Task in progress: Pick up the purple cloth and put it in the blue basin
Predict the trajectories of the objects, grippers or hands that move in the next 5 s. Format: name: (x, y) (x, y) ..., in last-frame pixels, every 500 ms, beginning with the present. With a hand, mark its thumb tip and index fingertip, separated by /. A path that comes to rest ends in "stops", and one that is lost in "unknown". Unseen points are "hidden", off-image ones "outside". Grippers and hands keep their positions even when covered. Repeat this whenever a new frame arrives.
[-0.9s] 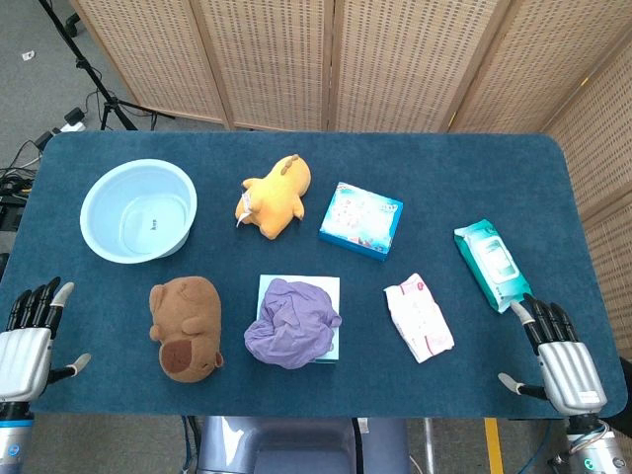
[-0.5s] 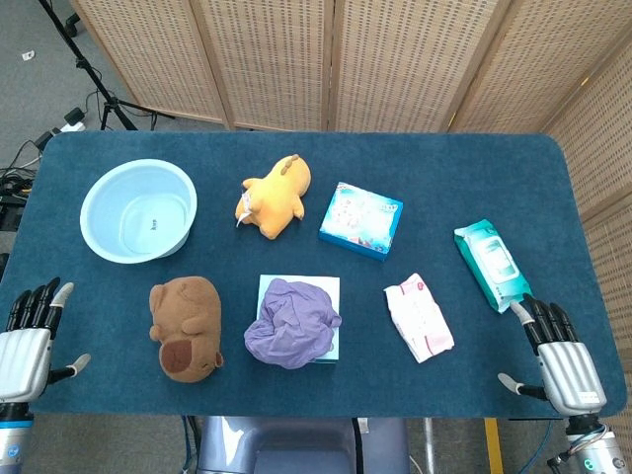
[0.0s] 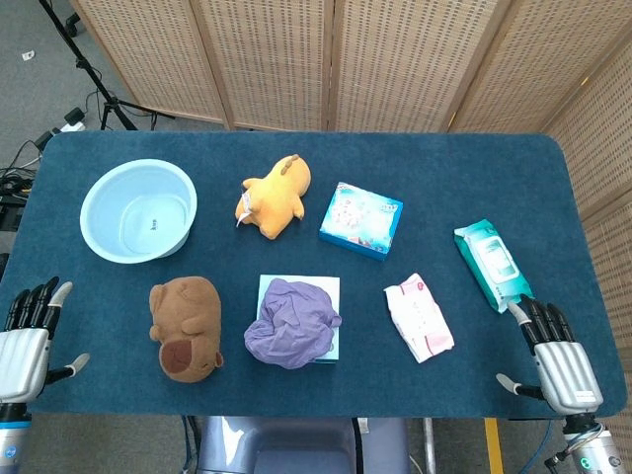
purple cloth: (292, 323) (292, 323) (292, 323) (292, 323) (292, 323) (295, 325) (297, 332) (296, 327) (267, 282) (172, 233) (105, 203)
left robot hand: (87, 355)/(70, 283) (111, 346)/(101, 270) (154, 334)/(169, 257) (203, 337)/(235, 264) (243, 346)/(284, 278) (268, 348)/(306, 286) (279, 344)/(306, 283) (281, 332)/(296, 275) (249, 290)/(258, 239) (152, 250)/(158, 196) (86, 224)/(85, 171)
right robot hand: (498, 375)/(510, 303) (499, 377)/(511, 305) (498, 377)/(510, 306) (497, 378)/(508, 306) (501, 379)/(513, 305) (509, 378)/(523, 304) (513, 378)/(528, 304) (515, 378)/(530, 304) (514, 378)/(529, 303) (510, 379)/(523, 305) (507, 380)/(518, 305)

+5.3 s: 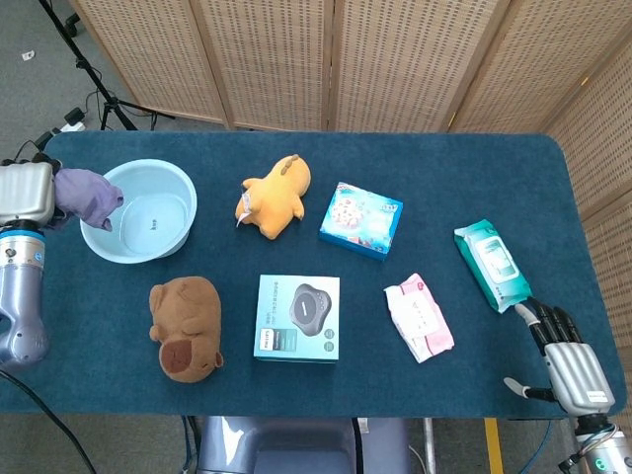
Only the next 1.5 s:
purple cloth: (82, 197) (113, 212) (126, 213) (126, 213)
left robot hand: (65, 217)/(59, 166) (87, 216)/(79, 158) (97, 224)/(88, 154) (94, 259)/(81, 185)

